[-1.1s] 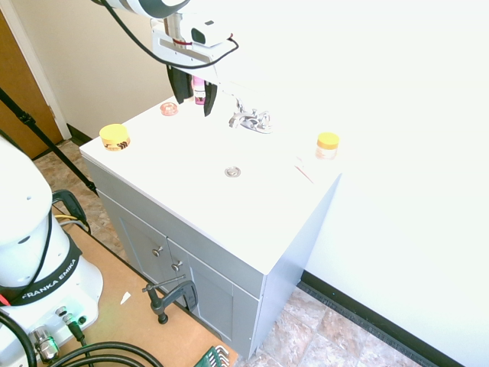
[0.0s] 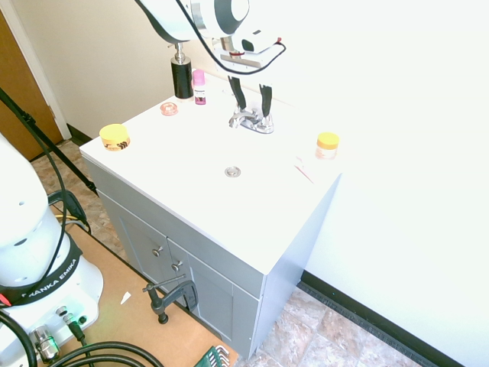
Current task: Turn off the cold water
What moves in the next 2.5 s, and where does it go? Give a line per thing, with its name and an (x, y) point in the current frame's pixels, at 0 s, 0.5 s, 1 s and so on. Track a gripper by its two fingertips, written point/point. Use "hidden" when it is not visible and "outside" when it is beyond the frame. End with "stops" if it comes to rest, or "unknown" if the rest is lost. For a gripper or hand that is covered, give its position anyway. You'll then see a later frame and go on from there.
gripper: (268, 108)/(249, 99) (276, 113)/(257, 104) (281, 120)/(262, 111) (295, 124)/(276, 114) (304, 121)/(285, 112) (281, 112)/(261, 101)

